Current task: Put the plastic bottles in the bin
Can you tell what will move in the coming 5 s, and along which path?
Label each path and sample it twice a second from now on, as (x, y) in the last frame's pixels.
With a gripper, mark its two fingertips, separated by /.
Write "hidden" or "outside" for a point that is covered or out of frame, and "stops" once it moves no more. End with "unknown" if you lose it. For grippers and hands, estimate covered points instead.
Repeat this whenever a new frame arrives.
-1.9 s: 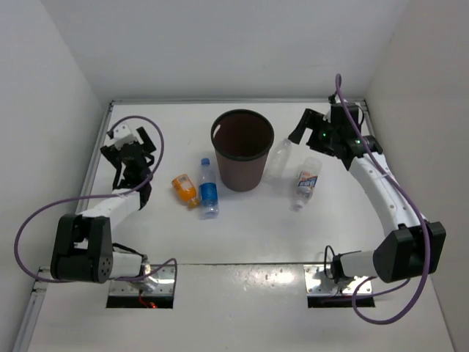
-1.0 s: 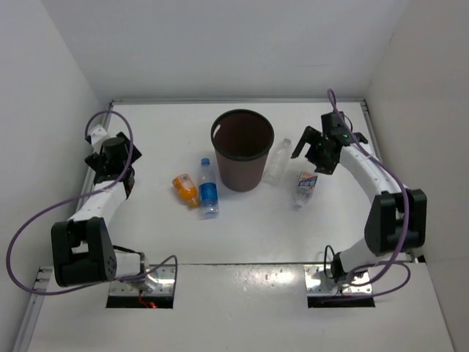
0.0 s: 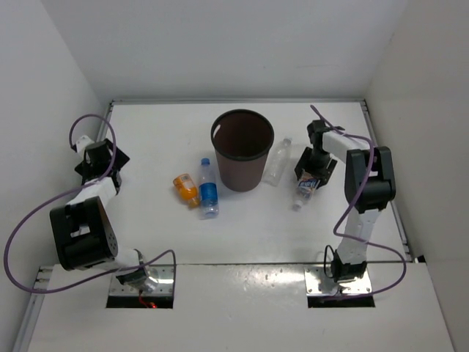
clear bottle with blue and orange label: (306, 184) (310, 174) (321, 107) (282, 93) (248, 118) (235, 149) (241, 146) (239, 144) (244, 145) stops
robot's left gripper: (100, 174)/(118, 157) (104, 172)/(123, 156) (110, 168)/(129, 154) (118, 168)/(137, 155) (122, 167)/(141, 154) (122, 167)/(141, 155) (124, 171)/(143, 158) (127, 171)/(146, 160) stops
robot's right gripper: (300, 180)/(317, 188) (303, 177)/(318, 184) (319, 90)/(336, 101) (273, 80)/(290, 85) (236, 103)/(254, 103) (231, 98)/(259, 98) (288, 79)/(318, 92) (296, 116)/(319, 132) (279, 140)/(300, 154) (272, 157)/(293, 169) (270, 164)/(285, 173)

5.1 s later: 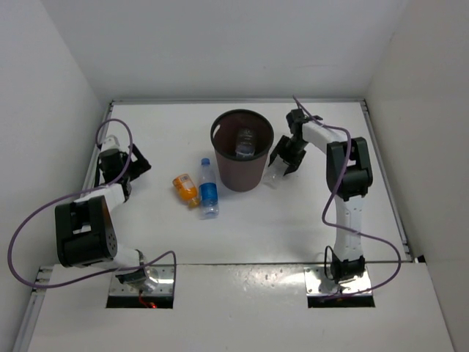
clear unlabelled bottle: (279, 165) (290, 162) (311, 114) (263, 82) (238, 111) (233, 135) (230, 139) stops
small orange bottle: (186, 190) (186, 190) (186, 190) (186, 190) (186, 190) (186, 190) (186, 190) (186, 190) (186, 190) (188, 200) (189, 202)
robot's left gripper: (127, 172)/(147, 161) (127, 172)/(147, 162) (127, 170)/(147, 159) (127, 170)/(147, 158) (127, 170)/(147, 158) (126, 170)/(145, 158) (127, 173)/(142, 156) (158, 153)/(175, 138) (171, 175)/(190, 163) (176, 193)/(196, 183) (172, 199)/(192, 188)
robot's right gripper: (271, 167)/(283, 175) (285, 160)/(297, 169) (303, 108)/(317, 117) (252, 83)/(269, 86) (225, 123)/(242, 120) (216, 123)/(243, 115) (249, 78)/(283, 80) (250, 105)/(282, 106) (268, 107)/(300, 111) (269, 112)/(301, 117) (268, 115)/(299, 120)

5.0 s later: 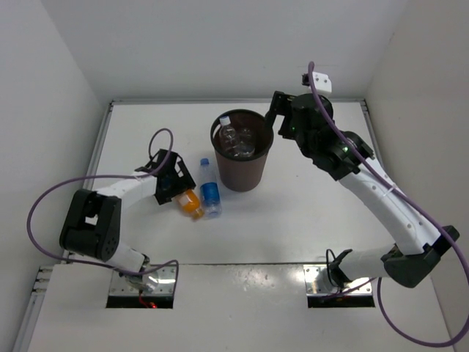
small orange bottle: (189, 202) (188, 203) (188, 200) (166, 144) (215, 110) (237, 126) (248, 153) hidden hidden hidden hidden
robot's left gripper: (171, 199)/(192, 188) (173, 204)/(192, 191) (176, 201)/(190, 191) (153, 145)/(165, 132) (194, 84)/(211, 78) (226, 110)/(245, 111) (208, 91)/(238, 89) (152, 132)/(174, 116) (164, 184)/(183, 170) (172, 177)/(191, 165) (186, 178)/(206, 169)
robot's right gripper: (268, 115)/(299, 121) (267, 122)/(298, 127) (270, 122)/(301, 128) (275, 121)/(306, 128) (279, 121)/(309, 130) (282, 122)/(312, 132) (284, 122)/(314, 131) (287, 123)/(317, 133) (298, 125)/(326, 138) (293, 130)/(320, 143) (289, 131)/(315, 143)

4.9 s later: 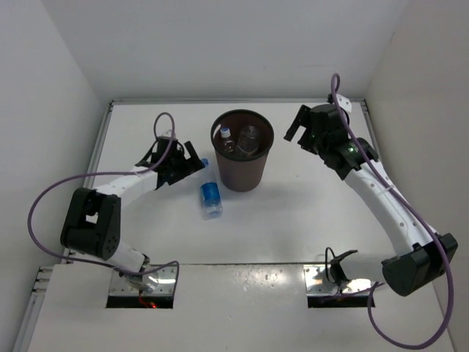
bottle with blue cap and blue label: (210, 188) (210, 189) (208, 196) (203, 199) (183, 164) (181, 82) (241, 126) (239, 134) (237, 139) stops
robot's left gripper: (183, 176)/(203, 166) (186, 184)/(207, 176) (194, 191)/(214, 185) (194, 192)/(208, 187) (166, 159)/(180, 153) (174, 67)/(188, 59) (231, 113)/(246, 113) (224, 107)/(248, 107) (199, 75)/(227, 70) (150, 132)/(174, 122) (134, 160)/(156, 149)
robot's right gripper: (289, 131)/(316, 143) (289, 131)/(314, 144) (292, 134)/(317, 146) (294, 134)/(318, 147) (296, 134)/(320, 148) (299, 135)/(323, 149) (296, 137)/(319, 151) (297, 139)/(319, 153) (299, 139)/(320, 154) (304, 140)/(326, 155) (301, 138)/(324, 151)

